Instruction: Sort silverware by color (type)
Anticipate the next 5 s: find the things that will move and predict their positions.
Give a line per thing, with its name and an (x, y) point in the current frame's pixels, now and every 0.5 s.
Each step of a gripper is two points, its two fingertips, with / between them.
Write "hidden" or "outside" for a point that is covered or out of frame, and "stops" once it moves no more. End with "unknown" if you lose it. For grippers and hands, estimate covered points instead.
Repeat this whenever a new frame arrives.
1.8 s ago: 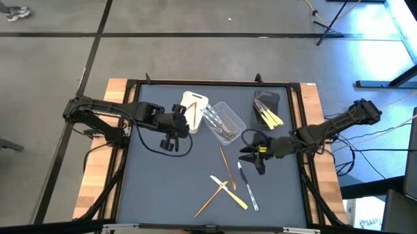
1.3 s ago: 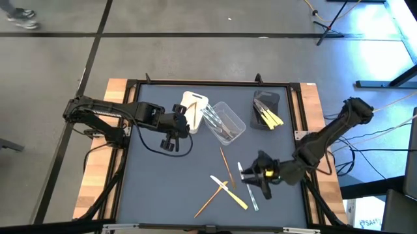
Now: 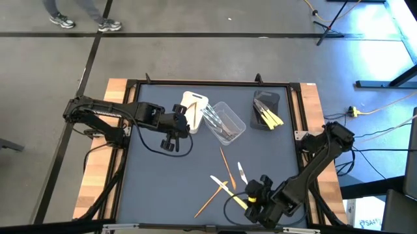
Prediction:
yellow-handled knife: (229, 192) (229, 192) (229, 192) (229, 192) (228, 193) (228, 194) (229, 193) (233, 188) (244, 169) (258, 140) (264, 120)
robot's right gripper: (244, 199)/(247, 193) (240, 204)/(243, 198) (239, 207)/(242, 201) (239, 205)/(242, 199) (239, 204)/(241, 200) (240, 203)/(241, 201) (240, 202)/(241, 199) (244, 196)/(245, 194) (255, 180)/(256, 177) (269, 152)/(271, 149) (276, 126)/(278, 124)

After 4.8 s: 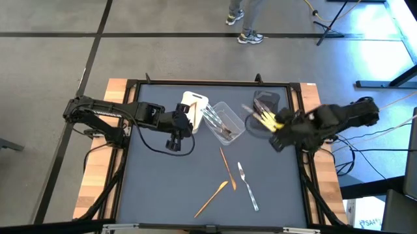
robot's left gripper: (192, 128)/(191, 131) (193, 127)/(192, 131) (194, 127)/(193, 131) (197, 127)/(196, 130) (197, 127)/(196, 130) (197, 127)/(196, 130) (197, 127)/(196, 130) (197, 127)/(196, 130) (196, 127)/(197, 130) (194, 146)/(195, 149) (203, 175)/(203, 179)
robot's right gripper: (274, 134)/(276, 132) (277, 117)/(280, 116) (287, 120)/(289, 119) (276, 117)/(279, 116) (271, 117)/(274, 116) (270, 116)/(272, 116) (270, 116)/(273, 115) (266, 114)/(270, 112) (266, 114)/(270, 112) (266, 112)/(270, 110) (266, 103)/(271, 101)

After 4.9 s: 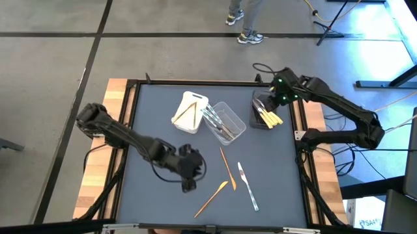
robot's left gripper: (200, 169)/(201, 173) (210, 193)/(210, 197) (210, 196)/(210, 200) (209, 198)/(209, 202) (208, 201)/(208, 205) (209, 201)/(210, 204) (211, 201)/(212, 204) (209, 204)/(210, 206) stops
robot's right gripper: (266, 104)/(271, 102) (258, 105)/(261, 102) (251, 113)/(254, 109) (250, 116)/(253, 111) (249, 122)/(252, 116) stops

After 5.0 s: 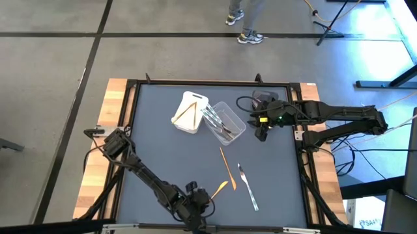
wooden knife: (212, 199) (212, 199) (212, 199) (212, 199) (213, 201) (213, 201) (213, 202) (213, 200) (213, 199) (212, 196) (211, 190)
robot's left gripper: (208, 204)/(208, 206) (208, 203)/(208, 205) (207, 202)/(208, 205) (206, 204)/(207, 206) (206, 203)/(207, 208) (205, 199)/(206, 204) (204, 198)/(204, 202) (204, 199)/(204, 201) (204, 199)/(204, 200) (204, 197)/(204, 198) (205, 193)/(205, 194)

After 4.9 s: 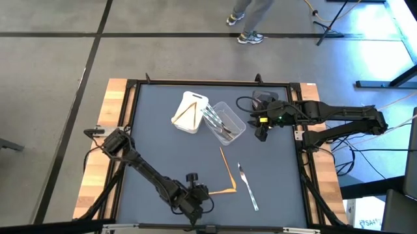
wooden knife: (212, 193) (206, 176) (200, 159) (194, 142) hidden hidden (186, 112) stops
robot's left gripper: (205, 194)/(205, 195) (206, 191)/(207, 192) (203, 178)/(203, 179) (189, 148)/(189, 148) (180, 127)/(181, 127) (179, 120)/(180, 121) (181, 121)/(182, 122) (181, 117)/(182, 117) (184, 113)/(185, 114) (185, 113)/(189, 115) (186, 107)/(189, 109)

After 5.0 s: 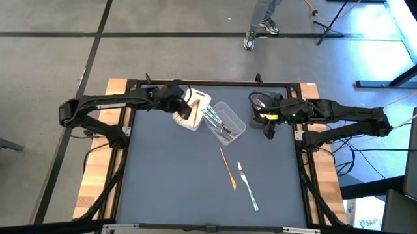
robot's left gripper: (186, 107)/(189, 109) (192, 126)/(193, 130) (194, 142)/(193, 147) stops
robot's right gripper: (254, 118)/(256, 112) (239, 128)/(242, 123) (224, 150)/(226, 145) (221, 154)/(224, 150) (221, 156)/(225, 152) (222, 159)/(226, 155) stops

